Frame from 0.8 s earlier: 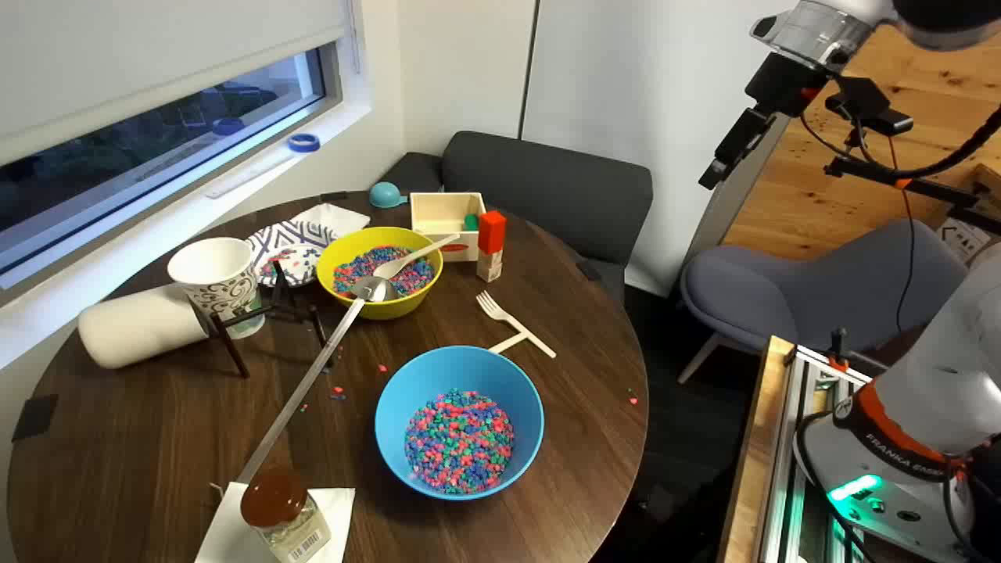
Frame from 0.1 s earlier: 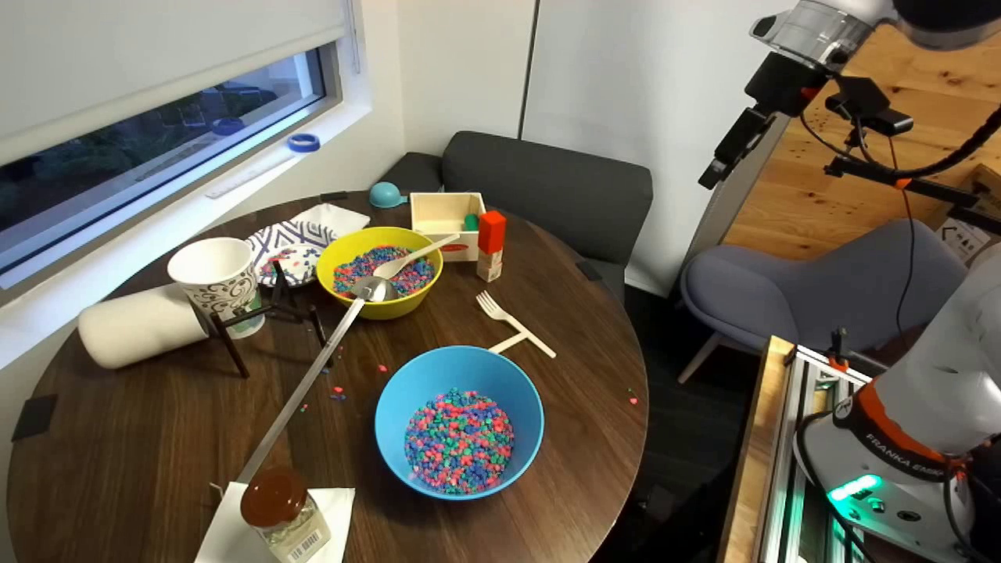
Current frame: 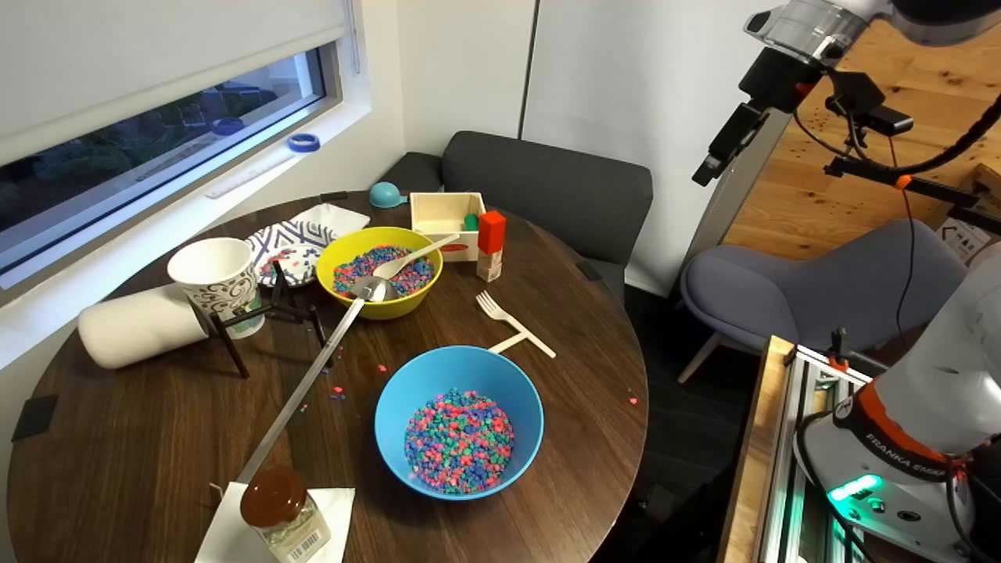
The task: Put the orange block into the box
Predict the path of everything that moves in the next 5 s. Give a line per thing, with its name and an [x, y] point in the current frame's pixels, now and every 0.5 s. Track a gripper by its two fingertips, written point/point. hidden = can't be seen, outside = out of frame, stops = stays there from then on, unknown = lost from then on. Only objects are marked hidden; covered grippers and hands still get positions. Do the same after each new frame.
orange block: [491, 231] [491, 231] [491, 231] [491, 231] [491, 231] [491, 231] [491, 224] [495, 193] [489, 175] [465, 189] [443, 197]
gripper: [709, 175]/[697, 184] [644, 163]/[622, 170] [593, 178]/[557, 185] [560, 192]/[520, 201] [529, 204]/[486, 214] [506, 219]/[475, 227] [501, 219]/[484, 224] [511, 169]/[495, 172] [500, 169]/[485, 170] [477, 181]/[463, 182] [454, 190]/[440, 193]

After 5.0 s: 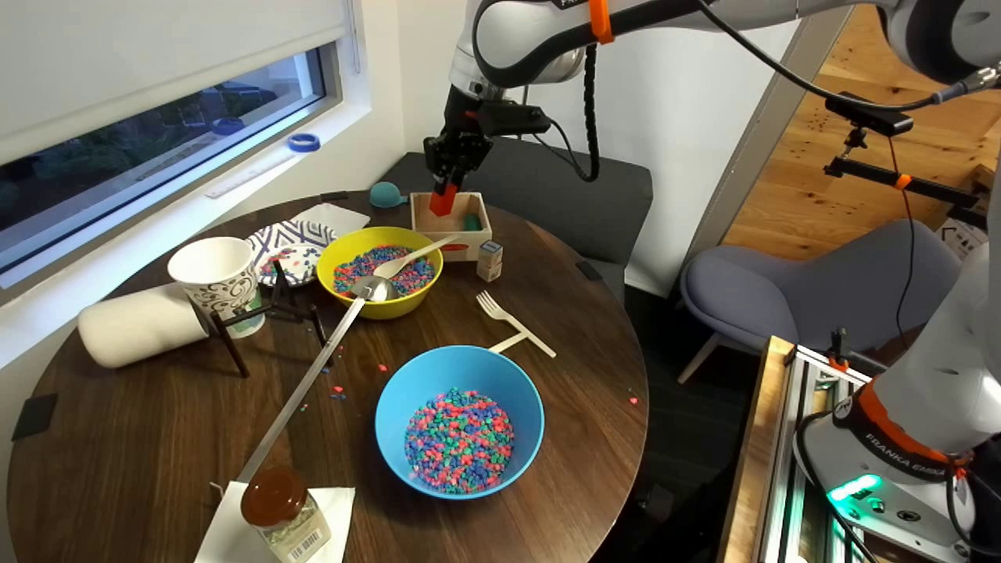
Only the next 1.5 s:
orange block: [443, 197] [440, 216] [440, 229] [440, 231]
gripper: [454, 190]/[440, 193] [450, 200]/[437, 205] [465, 168]/[434, 179] [512, 133]/[471, 139]

